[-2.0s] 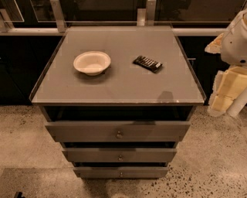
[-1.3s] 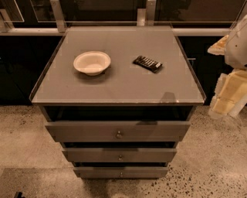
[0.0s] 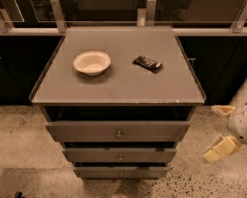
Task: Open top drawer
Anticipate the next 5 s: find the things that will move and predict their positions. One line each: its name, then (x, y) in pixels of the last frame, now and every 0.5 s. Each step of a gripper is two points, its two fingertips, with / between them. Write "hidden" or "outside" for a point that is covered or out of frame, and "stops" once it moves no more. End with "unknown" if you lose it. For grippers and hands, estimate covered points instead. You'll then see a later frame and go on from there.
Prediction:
robot gripper with yellow fingers: (211, 108)/(204, 159) (206, 116)/(199, 156) (201, 125)/(194, 153) (196, 133)/(191, 149) (193, 139)/(193, 143) (179, 134)/(178, 137) (165, 130)/(164, 132) (162, 123)/(161, 125) (158, 118)/(157, 121) (156, 114)/(155, 116) (156, 110)/(156, 113)

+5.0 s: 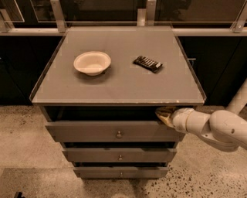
grey top drawer: (118, 122) (118, 122) (118, 123) (118, 124) (118, 125) (118, 126) (118, 127) (117, 129) (117, 129) (117, 131) (117, 133)
robot gripper with yellow fingers: (156, 110)/(156, 113) (156, 110)/(155, 113) (155, 111)/(154, 113) (155, 113)/(154, 115) (155, 114)/(154, 116) (155, 116)/(155, 118) (156, 116)/(155, 118) (156, 118)/(155, 121) (154, 119)/(153, 121) (154, 122)/(154, 125) (157, 127)/(156, 129)

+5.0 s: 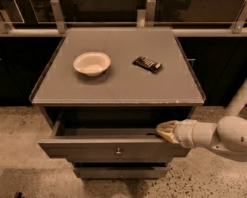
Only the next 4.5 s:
grey top drawer: (117, 133) (117, 135) (117, 137) (116, 139) (116, 141) stops
robot gripper with yellow fingers: (157, 127)/(156, 129) (157, 128)/(156, 130) (158, 131)/(157, 133) (160, 135)/(160, 137) (162, 138)/(161, 141) (165, 139)/(164, 142) (172, 137)/(171, 140) (177, 133)/(170, 142) (187, 126)/(163, 153) (194, 121)/(159, 160)

